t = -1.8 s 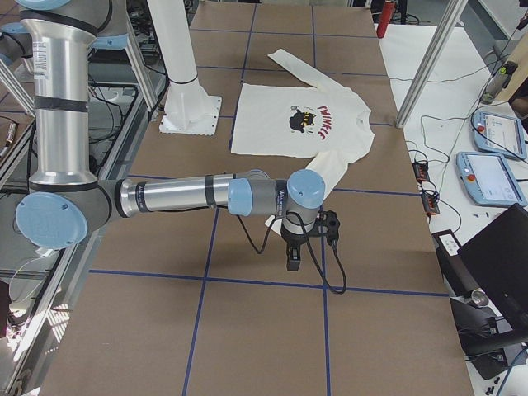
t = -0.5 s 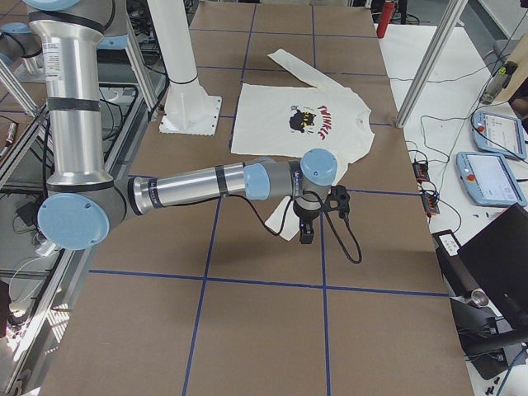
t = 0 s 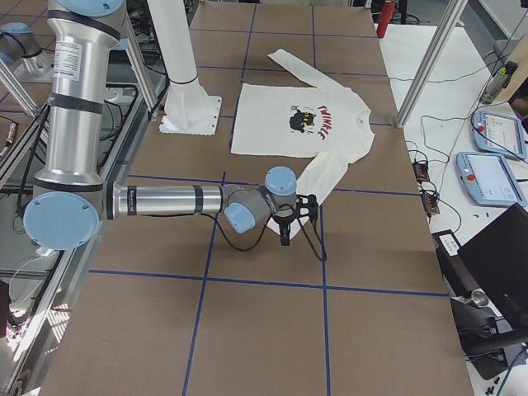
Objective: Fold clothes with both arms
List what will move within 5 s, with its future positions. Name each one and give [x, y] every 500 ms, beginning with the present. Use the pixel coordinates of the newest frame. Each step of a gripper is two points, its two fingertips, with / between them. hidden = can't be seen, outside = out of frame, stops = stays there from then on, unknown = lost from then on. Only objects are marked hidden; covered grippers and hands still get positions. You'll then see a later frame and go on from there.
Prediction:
white long-sleeve printed shirt: [306, 130] [306, 130] [306, 130] [306, 130] [306, 130] [306, 129] [306, 128] [305, 126] [305, 123] [304, 120] [303, 117]
robot's right gripper: [285, 218]/[286, 242] [280, 216]/[279, 238] [281, 222]/[279, 243] [280, 224]/[278, 239] [278, 226]/[277, 236] [278, 230]/[278, 230] [282, 215]/[282, 216] [299, 184]/[299, 185] [322, 131]/[322, 131] [338, 95]/[338, 96] [337, 85]/[337, 86]

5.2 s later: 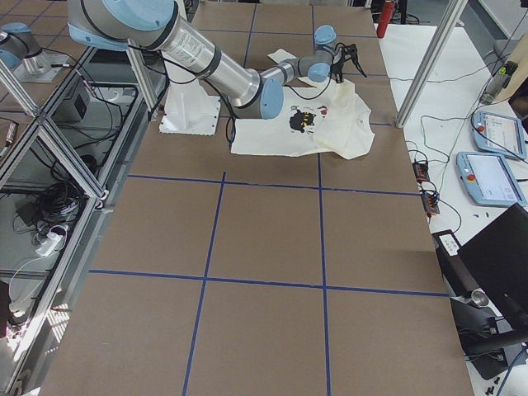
robot's left gripper: outside outside outside outside outside/[309, 2] [298, 19]/[300, 26] [283, 42]/[288, 49] [278, 48]/[284, 55] [277, 48]/[283, 55] stops
robot's right gripper: [340, 82]/[341, 82] [342, 73]/[342, 74] [338, 65]/[338, 67] [334, 58]/[336, 72] [326, 59]/[326, 75] [320, 92]/[320, 106] [314, 121]/[318, 136] [311, 128]/[316, 144] stops

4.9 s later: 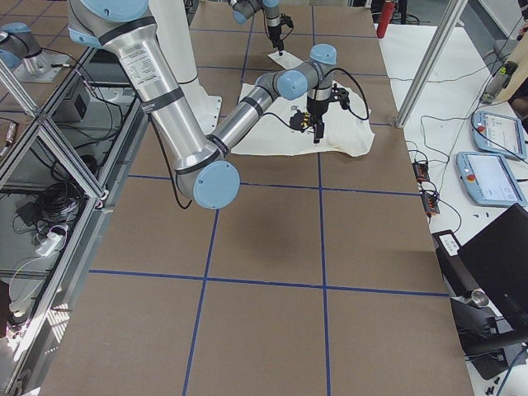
robot's left gripper: [274, 48]/[280, 56] [274, 50]/[279, 57] [274, 53]/[278, 57] [276, 55]/[276, 55] [279, 58]/[279, 58] [298, 64]/[298, 64] [328, 63]/[328, 64] [340, 90]/[340, 90] [338, 110]/[338, 110] [333, 121]/[336, 123] [328, 117]/[335, 122]
robot's right gripper: [311, 127]/[316, 143] [311, 126]/[316, 142] [311, 125]/[316, 141] [311, 125]/[316, 141] [309, 128]/[313, 144] [298, 141]/[301, 158] [285, 164]/[287, 182] [283, 171]/[284, 190] [284, 171]/[285, 189] stops

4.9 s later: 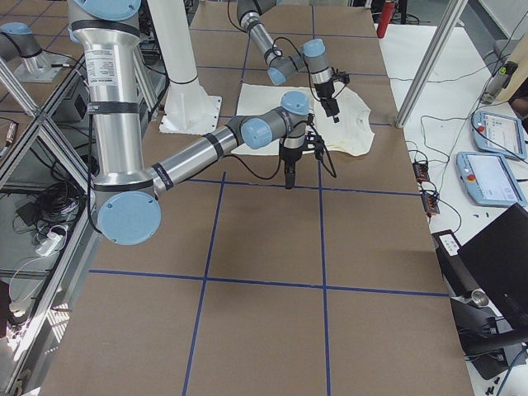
robot's left gripper: [330, 118]/[336, 123] [317, 102]/[322, 108] [299, 75]/[300, 82] [289, 62]/[289, 68] [288, 61]/[288, 68] [288, 62]/[288, 68] [288, 62]/[288, 68] [288, 62]/[288, 68] [286, 64]/[287, 70] [261, 76]/[263, 82] [247, 81]/[250, 89]
robot's right gripper: [287, 169]/[288, 188] [285, 156]/[284, 174] [268, 143]/[265, 160] [242, 138]/[237, 153] [235, 142]/[231, 156] [234, 145]/[230, 158] [234, 149]/[232, 157] [234, 151]/[233, 154] [235, 150]/[235, 151] [236, 144]/[236, 145] [237, 143]/[236, 143]

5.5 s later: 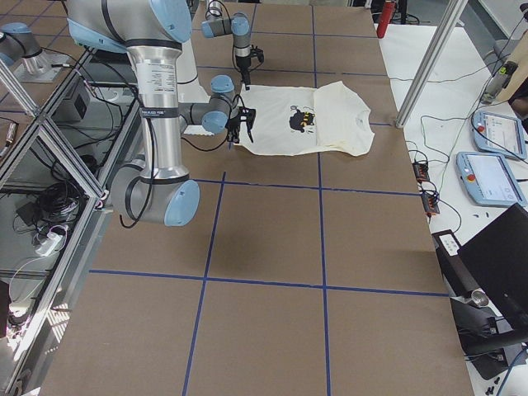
white long-sleeve printed shirt: [301, 120] [301, 120] [302, 120] [301, 119] [299, 118] [297, 117] [292, 115] [280, 114] [277, 115] [283, 116] [290, 116]
robot's left gripper: [244, 82]/[247, 90] [245, 83]/[247, 89] [245, 84]/[246, 89] [245, 85]/[246, 88] [245, 87]/[245, 87] [241, 82]/[241, 82] [227, 72]/[227, 72] [219, 65]/[219, 66] [220, 63]/[220, 64] [244, 61]/[244, 61] [268, 61]/[268, 61]
robot's right gripper: [237, 142]/[237, 143] [238, 142]/[238, 143] [239, 142]/[239, 142] [239, 142]/[239, 142] [239, 140]/[239, 141] [237, 137]/[237, 137] [226, 132]/[226, 133] [208, 124]/[207, 125] [216, 124]/[216, 124] [251, 126]/[250, 127] [280, 122]/[279, 123]

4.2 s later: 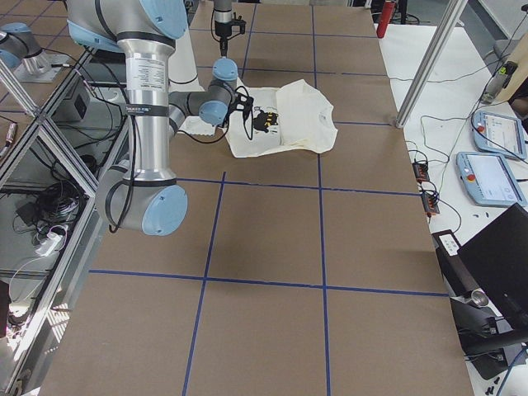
white long-sleeve printed shirt: [279, 116] [286, 116] [293, 116] [299, 117] stops
robot's left gripper: [229, 63]/[229, 63] [254, 60]/[254, 61] [277, 59]/[277, 60] [300, 66]/[300, 66] [310, 73]/[310, 73] [312, 76]/[313, 76] [313, 76]/[314, 77] [313, 72]/[316, 77] [313, 65]/[318, 73] stops
robot's right gripper: [232, 126]/[232, 127] [266, 123]/[266, 124] [292, 123]/[292, 123] [322, 127]/[322, 127] [335, 135]/[335, 136] [338, 139]/[337, 140] [335, 136]/[334, 137] [332, 130]/[328, 141] [310, 125]/[304, 143] [288, 137]/[283, 154] [283, 138]/[278, 154]

